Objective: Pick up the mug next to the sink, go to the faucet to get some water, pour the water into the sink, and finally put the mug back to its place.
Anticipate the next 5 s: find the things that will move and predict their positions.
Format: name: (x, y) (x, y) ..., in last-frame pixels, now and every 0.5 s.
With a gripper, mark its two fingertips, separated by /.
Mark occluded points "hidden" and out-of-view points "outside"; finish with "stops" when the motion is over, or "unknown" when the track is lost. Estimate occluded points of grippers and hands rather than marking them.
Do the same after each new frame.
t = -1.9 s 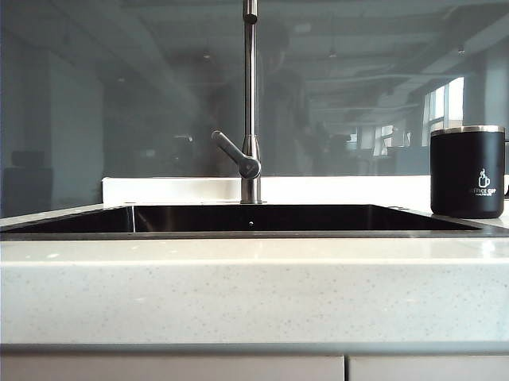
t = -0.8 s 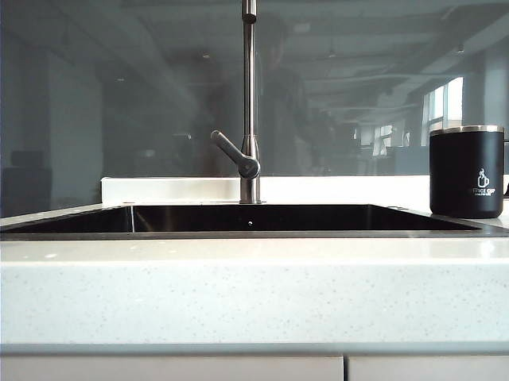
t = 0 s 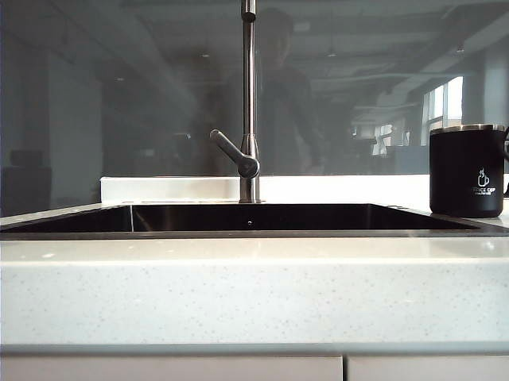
black mug: (469, 171) (473, 171) (472, 148) (358, 95) (275, 60) (260, 51) (259, 47) stops
robot's left gripper: outside outside outside outside (61, 115)/(73, 109) (166, 162)/(180, 139) (219, 135)/(234, 114) (223, 133)/(237, 114) (226, 134)/(236, 112) (228, 132)/(236, 108) (211, 132)/(227, 118)
robot's right gripper: outside outside outside (403, 74)/(405, 76) (311, 68)/(313, 68) (294, 55)/(297, 56) stops

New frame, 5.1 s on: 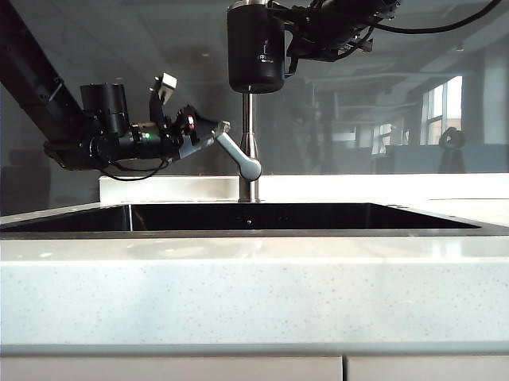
black mug: (258, 46) (258, 48) (258, 48) (259, 50) (287, 72) (331, 73) (341, 48) (346, 39) (334, 47) (366, 74) (449, 133)
robot's left gripper: (213, 139)/(230, 126) (206, 147)/(227, 135) (204, 146)/(226, 135) (195, 143)/(221, 133) (195, 139)/(220, 130) (194, 138)/(220, 130) (195, 140)/(220, 131) stops
robot's right gripper: (293, 54)/(296, 55) (293, 54)/(296, 55) (293, 55)/(296, 56) (293, 56)/(296, 57) (313, 56)/(315, 55) (330, 43)/(330, 40) (324, 7)/(324, 4) outside (332, 15)/(333, 12) (397, 63)/(400, 62) (495, 142)/(498, 143)

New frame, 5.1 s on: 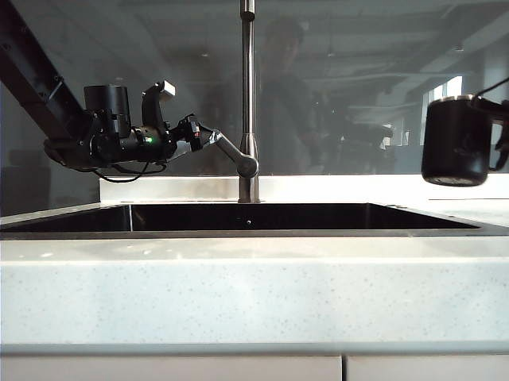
black mug: (460, 141) (462, 157) (457, 166) (451, 170) stops
robot's right gripper: (502, 147)/(506, 148) (505, 155)/(507, 155) (496, 156)/(499, 157) (491, 164)/(494, 164) (484, 164)/(487, 164) (484, 174)/(491, 175) (479, 177)/(496, 178) (499, 169)/outside outside outside outside

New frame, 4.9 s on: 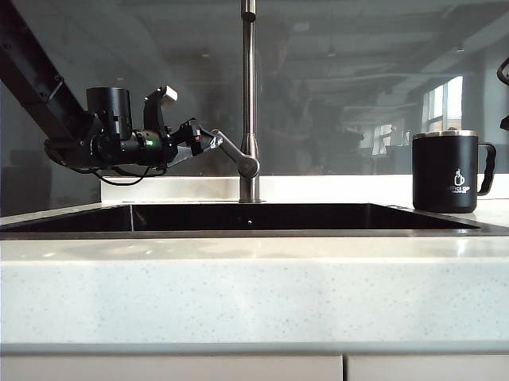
robot's left gripper: (197, 150)/(222, 139) (197, 150)/(222, 140) (197, 150)/(222, 140) (197, 152)/(222, 141) (197, 152)/(222, 142) (197, 154)/(222, 143) (197, 154)/(222, 143) (197, 154)/(222, 143) (197, 154)/(222, 143) (196, 154)/(222, 143) (171, 119)/(202, 109)

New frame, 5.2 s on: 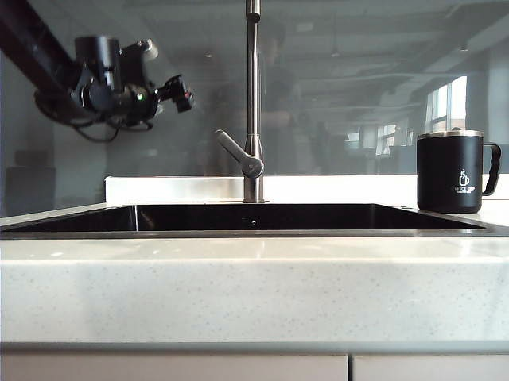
robot's left gripper: (164, 106)/(197, 97) (150, 50)/(187, 37) outside outside stops

